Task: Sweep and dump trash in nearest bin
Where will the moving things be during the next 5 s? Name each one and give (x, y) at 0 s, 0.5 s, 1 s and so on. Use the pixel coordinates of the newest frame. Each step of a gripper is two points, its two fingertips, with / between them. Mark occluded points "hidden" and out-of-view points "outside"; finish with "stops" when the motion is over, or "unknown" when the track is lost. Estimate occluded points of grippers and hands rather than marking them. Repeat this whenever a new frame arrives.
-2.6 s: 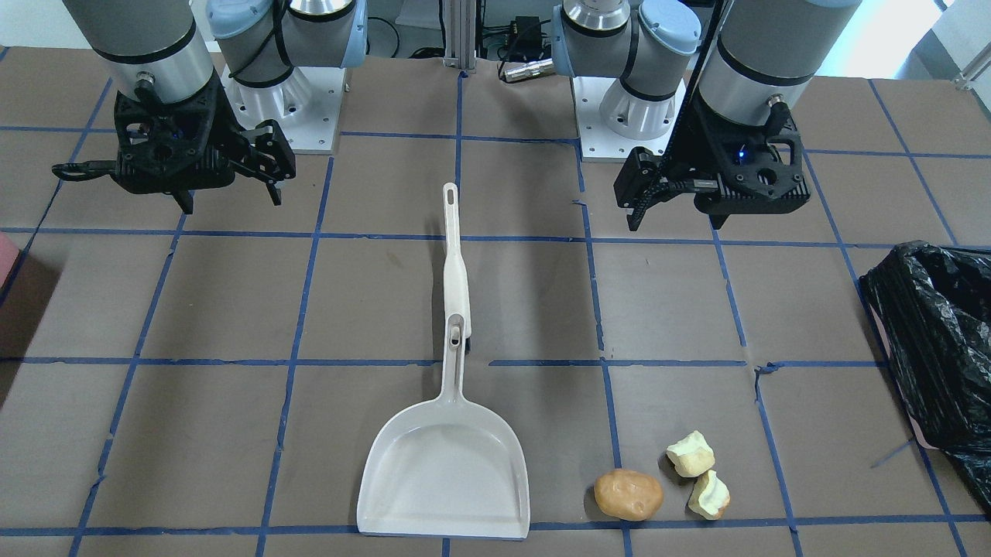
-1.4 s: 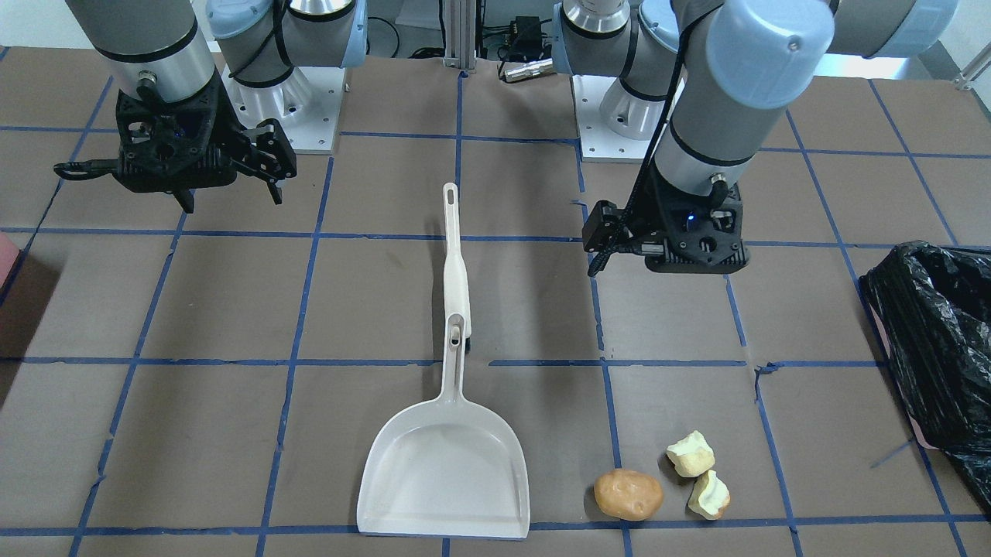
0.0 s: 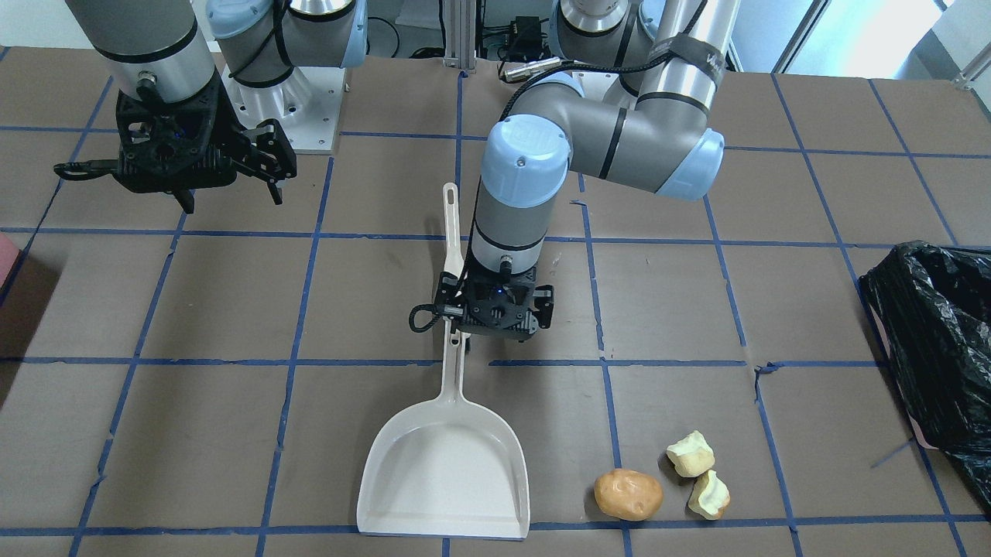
white dustpan: (444, 452) (444, 452) (441, 452) (437, 453) (459, 458) (516, 470) (573, 482) (631, 451) (690, 417) (740, 409) (780, 429)
robot's left gripper: (519, 335)/(457, 326) (479, 333)/(419, 323) (476, 345)/(418, 335) (471, 353)/(427, 345) (464, 357)/(444, 353) (496, 370)/(474, 367) (590, 367)/(566, 363) (694, 347)/(671, 336) (767, 326)/(747, 310) (836, 346)/(819, 328) (905, 390)/(891, 370)
robot's right gripper: (275, 199)/(193, 206) (274, 199)/(192, 206) (269, 198)/(184, 206) (270, 203)/(187, 210) (304, 211)/(228, 222) (322, 201)/(251, 207) (358, 193)/(290, 202) (422, 200)/(359, 209) (462, 208)/(409, 218) (465, 212)/(416, 221) (467, 218)/(421, 227)

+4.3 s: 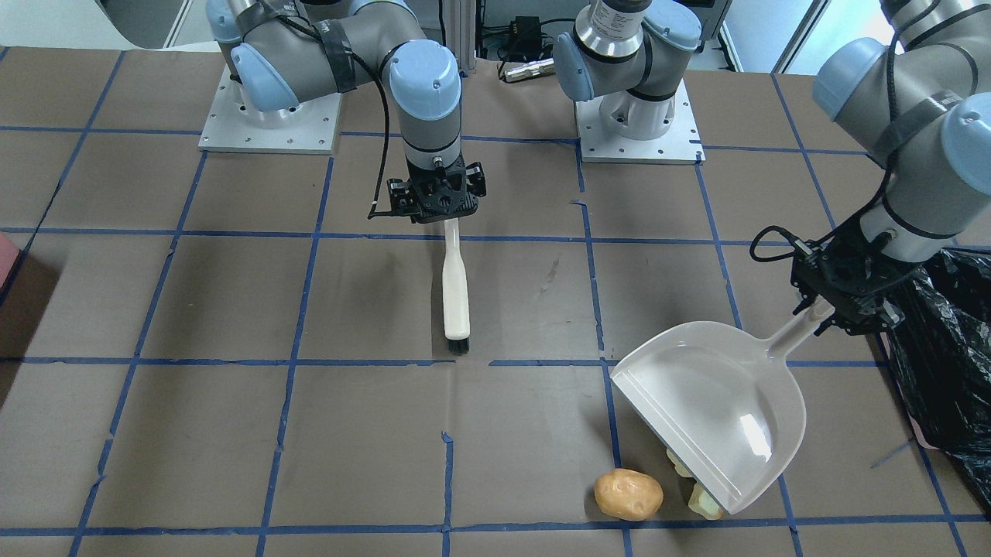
white dustpan: (722, 399) (762, 420) (802, 440) (804, 458) (795, 467) (783, 463) (770, 458) stops
white brush with black bristles: (455, 271) (455, 271) (455, 271) (459, 273) (468, 293) (484, 338) (501, 382) (522, 401) (543, 417) (565, 433) (594, 439)
robot's left gripper: (807, 331)/(790, 315) (877, 369)/(862, 349) (923, 410)/(909, 389) (934, 444)/(921, 422) (902, 453)/(891, 431) (882, 450)/(873, 428) stops
robot's right gripper: (464, 209)/(414, 218) (467, 215)/(418, 225) (466, 219)/(424, 228) (453, 226)/(438, 229) (458, 231)/(444, 234) (481, 261)/(465, 262) (523, 314)/(507, 311) (560, 346)/(544, 338) (593, 367)/(579, 357) (608, 384)/(594, 374) (630, 391)/(614, 383)

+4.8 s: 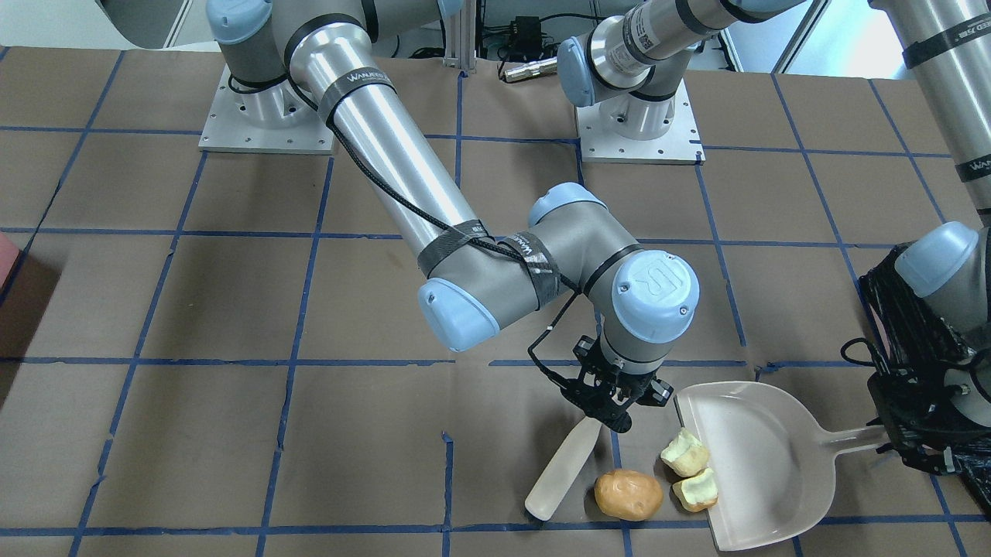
white brush with black bristles: (579, 442) (620, 432) (661, 421) (698, 409) (722, 390) (691, 411) (638, 453) (655, 469) (672, 484) (696, 466) (726, 415)
brown potato-like lump: (629, 495) (657, 504) (686, 513) (708, 520) (708, 520) (708, 520) (709, 519) (717, 515) (725, 511) (745, 489) (777, 450)
pale yellow food chunk: (684, 452) (702, 452) (720, 452) (735, 449) (740, 438) (733, 435) (722, 436) (722, 436) (722, 436) (728, 427) (741, 407)
pale yellow food chunk: (697, 489) (714, 493) (732, 498) (745, 501) (745, 501) (745, 501) (746, 501) (750, 498) (755, 495) (771, 482) (798, 459)
robot's right gripper: (621, 395)/(607, 386) (651, 369)/(635, 364) (665, 353)/(648, 353) (677, 334)/(661, 339) (698, 309)/(683, 316) (682, 308)/(664, 314) (617, 372)/(599, 374) (623, 406)/(604, 406) (653, 407)/(636, 410) (687, 378)/(671, 384) (700, 356)/(686, 362)

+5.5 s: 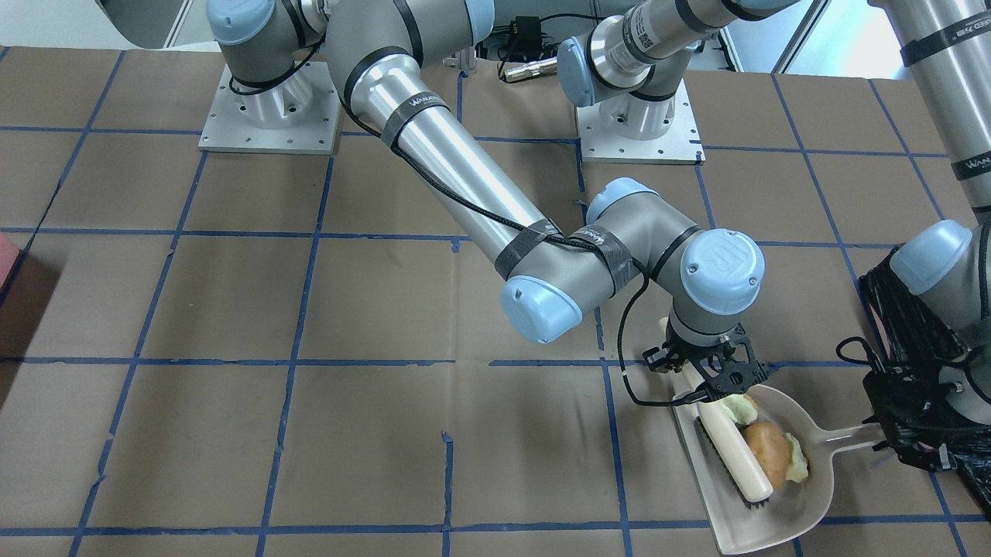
white dustpan: (766, 464) (771, 464) (776, 464) (814, 429) (882, 362) (950, 294) (986, 265) (987, 275) (988, 282) stops
white brush with black bristles: (720, 421) (636, 390) (553, 360) (504, 333) (487, 309) (470, 285) (459, 272) (453, 271) stops
pale yellow food chunk: (736, 410) (738, 410) (740, 410) (781, 380) (857, 323) (932, 266) (974, 244) (979, 259) (983, 269) hidden hidden
robot's left gripper: (873, 448)/(864, 427) (874, 448)/(864, 427) (864, 452)/(854, 430) (902, 423)/(888, 402) outside/(972, 320) outside outside outside outside outside outside
robot's right gripper: (689, 362)/(674, 368) (643, 362)/(627, 367) (550, 322)/(533, 324) (482, 236)/(465, 236) (468, 215)/(453, 215) (466, 223)/(452, 223) (465, 225)/(450, 226) (477, 224)/(437, 224) (456, 209)/(397, 208) (397, 196)/(324, 198) (297, 159)/(217, 170)

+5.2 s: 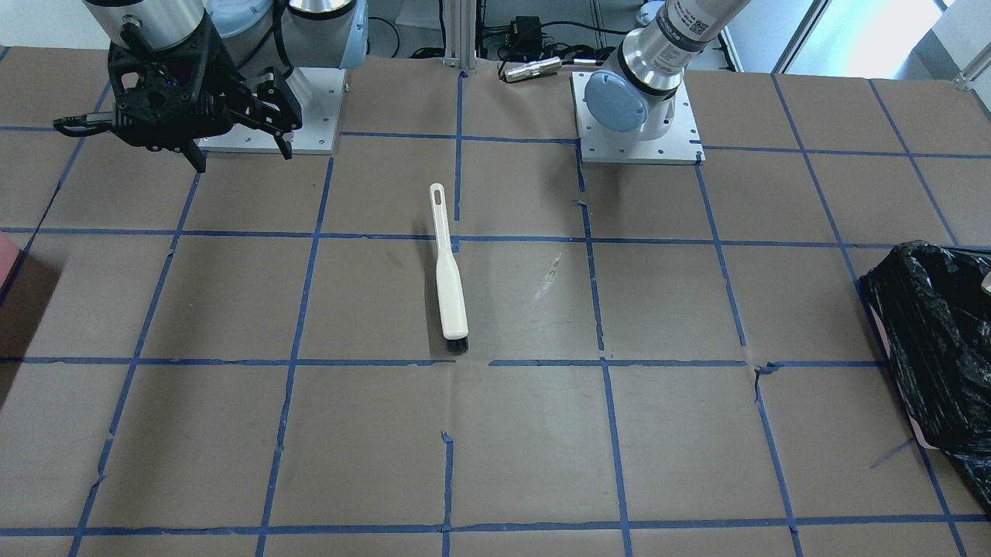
white dustpan: (989, 283) (989, 283) (988, 284) (989, 289) hidden hidden (926, 306) (843, 349) (719, 414) (626, 463) (550, 480)
robot's left gripper: outside outside outside outside outside outside outside (932, 268)/(909, 249) (809, 318)/(788, 301) (701, 373)/(679, 358) (612, 396)/(589, 386)

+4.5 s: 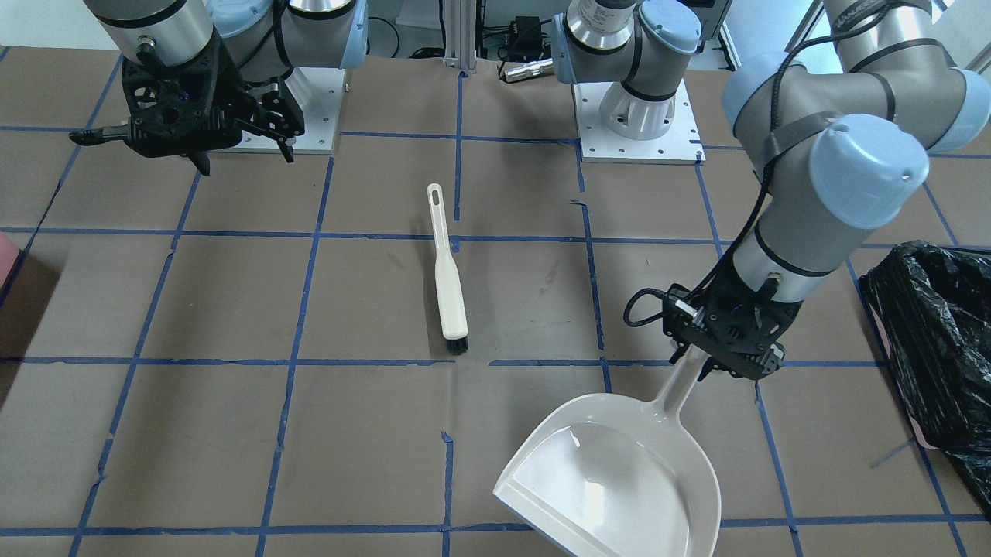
white dustpan: (618, 467) (543, 481) (469, 495) (451, 489) (448, 477) (446, 469) stops
robot's left gripper: (693, 376)/(671, 361) (602, 397)/(579, 387) (499, 396)/(477, 390) (492, 378)/(471, 375) (473, 371)/(452, 369) (466, 363)/(434, 360) (524, 367)/(460, 359) (635, 281)/(565, 275) (705, 198)/(632, 198) (732, 193)/(658, 194) (730, 191)/(656, 192)

